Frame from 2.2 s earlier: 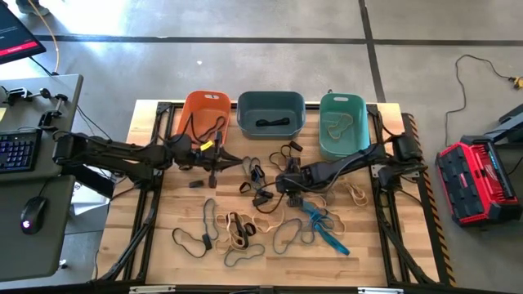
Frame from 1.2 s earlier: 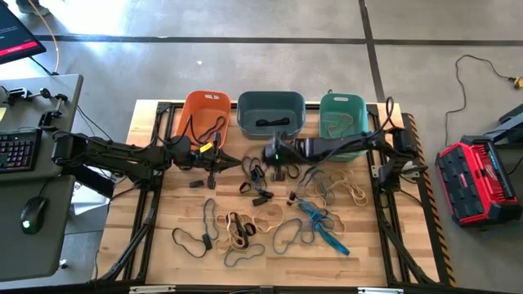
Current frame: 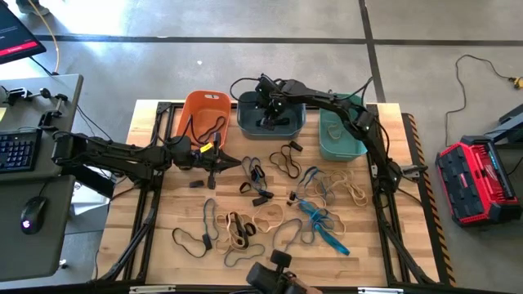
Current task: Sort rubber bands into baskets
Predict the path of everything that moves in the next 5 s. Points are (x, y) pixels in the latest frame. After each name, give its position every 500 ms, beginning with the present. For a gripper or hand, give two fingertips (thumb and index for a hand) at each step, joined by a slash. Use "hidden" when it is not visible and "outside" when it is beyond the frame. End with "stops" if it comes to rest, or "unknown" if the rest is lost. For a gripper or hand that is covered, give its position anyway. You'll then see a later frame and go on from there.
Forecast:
hand on the right: (296, 291)/(294, 280) (290, 289)/(289, 277) (283, 292)/(280, 283) outside outside outside outside outside outside outside outside
robot's right gripper: (269, 117)/(269, 117) (265, 121)/(267, 117) (258, 116)/(258, 116) (258, 115)/(258, 115) (272, 132)/(272, 132) (286, 175)/(286, 175) (313, 211)/(313, 211) (320, 229)/(323, 224) stops

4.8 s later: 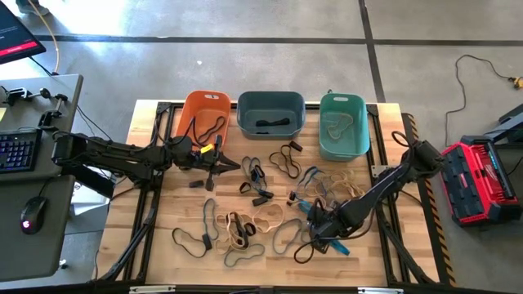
wide blue rubber band: (331, 238) (331, 238) (331, 238) (333, 239) (329, 236) (306, 189) (283, 177) (267, 171) (265, 171) (263, 171) (253, 165)
robot's left gripper: (241, 167)/(241, 168) (241, 167)/(241, 168) (241, 167)/(241, 168) (241, 168)/(241, 168) (241, 168)/(241, 168) (238, 175)/(238, 175) (241, 176)/(240, 179) (254, 165)/(255, 173) (265, 163)/(264, 172) (269, 168)/(269, 174) (258, 160)/(258, 161)
robot's right gripper: (319, 232)/(321, 227) (317, 232)/(320, 227) (317, 233)/(320, 228) (321, 233)/(321, 233) (320, 222)/(320, 222) (298, 194)/(298, 194) (274, 172)/(274, 172) (265, 167)/(265, 167) (265, 166)/(265, 166) (264, 167)/(264, 167) (266, 168)/(267, 164)

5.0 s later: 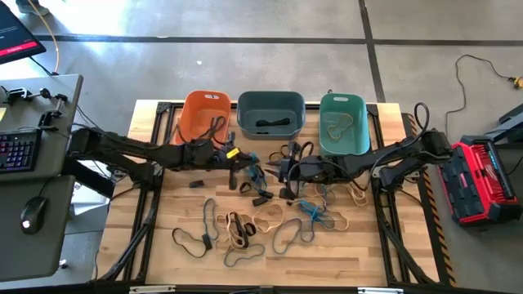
wide blue rubber band: (253, 165) (228, 152) (226, 147) (222, 143) (215, 139) (208, 135) (210, 130) (222, 124) stops
robot's left gripper: (258, 160)/(258, 161) (235, 145)/(235, 145) (231, 143)/(231, 143) (222, 136)/(222, 136) (215, 123)/(215, 123) (210, 121)/(210, 121) (210, 120)/(212, 125) (211, 133)/(212, 134) (232, 152)/(232, 152) (232, 172)/(232, 172) (231, 177)/(231, 177)
robot's right gripper: (266, 168)/(267, 164) (266, 163)/(267, 162) (266, 163)/(267, 161) (266, 164)/(267, 161) (266, 163)/(267, 161) (266, 164)/(267, 161) (266, 163)/(267, 161) (266, 163)/(267, 161) (266, 163)/(267, 161) (268, 165)/(269, 163) (270, 176)/(270, 176)

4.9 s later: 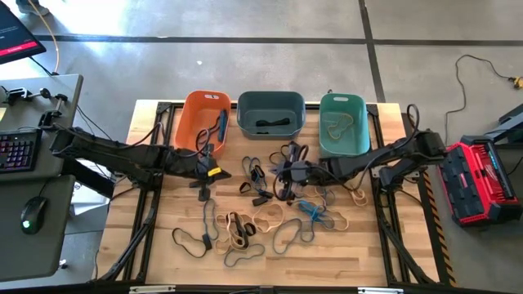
tan rubber band: (268, 218) (268, 218) (268, 218) (268, 218) (268, 218) (268, 216) (268, 205) (274, 187) (300, 160) (332, 131) (333, 136)
robot's left gripper: (231, 176)/(231, 176) (235, 180)/(235, 180) (239, 187)/(239, 187) (239, 195)/(239, 195) (239, 195)/(239, 195) (239, 195)/(239, 195) (240, 192)/(240, 192) (243, 182)/(243, 182) stops
robot's right gripper: (270, 171)/(270, 171) (280, 190)/(280, 190) (313, 219)/(313, 219) (309, 226)/(309, 221) (286, 210)/(287, 204) (278, 208)/(279, 202) (278, 202)/(278, 202) (280, 180)/(280, 180) (326, 126)/(326, 126) (343, 119)/(343, 119) (346, 127)/(346, 127)

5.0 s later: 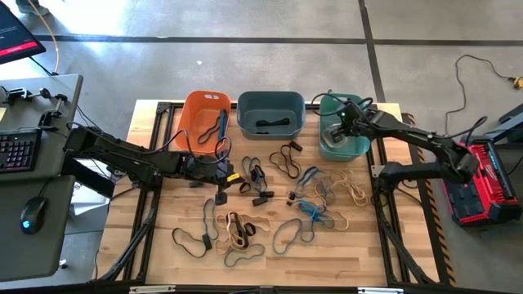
robot's left gripper: (244, 181)/(244, 181) (244, 181)/(244, 181) (241, 183)/(241, 183) (236, 183)/(236, 184) (244, 184)/(245, 191) (243, 185)/(244, 192) (242, 187)/(242, 192) (240, 177)/(240, 178) (222, 134)/(222, 134) (210, 119)/(210, 119) (215, 113)/(215, 113)
robot's right gripper: (346, 127)/(346, 127) (349, 126)/(353, 124) (341, 126)/(342, 126) (314, 141)/(314, 141) (307, 158)/(307, 158) (302, 164)/(302, 164) (302, 164)/(302, 164) (302, 163)/(302, 163) (303, 160)/(303, 160) stops

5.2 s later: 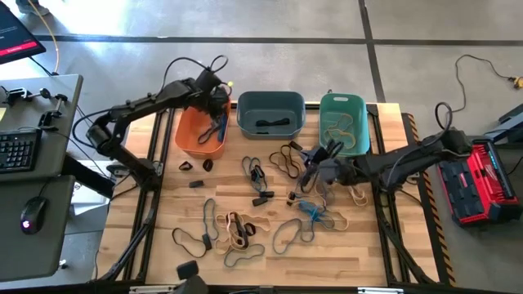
hand on the left: outside outside (211, 292)/(209, 283) (217, 291)/(219, 281) (220, 291)/(224, 280) (225, 292)/(228, 285) outside outside outside outside outside
robot's left gripper: (225, 112)/(225, 112) (247, 110)/(247, 110) (254, 120)/(254, 120) (256, 122)/(256, 123) (258, 121)/(258, 124) (260, 117)/(260, 117) (256, 121)/(256, 121) (252, 132)/(252, 132) (256, 151)/(256, 151) (258, 161)/(258, 161) (259, 164)/(259, 164)
robot's right gripper: (297, 150)/(297, 150) (294, 139)/(294, 139) (296, 135)/(296, 135) (295, 137)/(295, 137) (296, 139)/(296, 139) (295, 140)/(295, 140) (289, 144)/(289, 144) (285, 153)/(285, 153) (287, 160)/(291, 155) (289, 159)/(294, 153) (291, 152)/(295, 146)

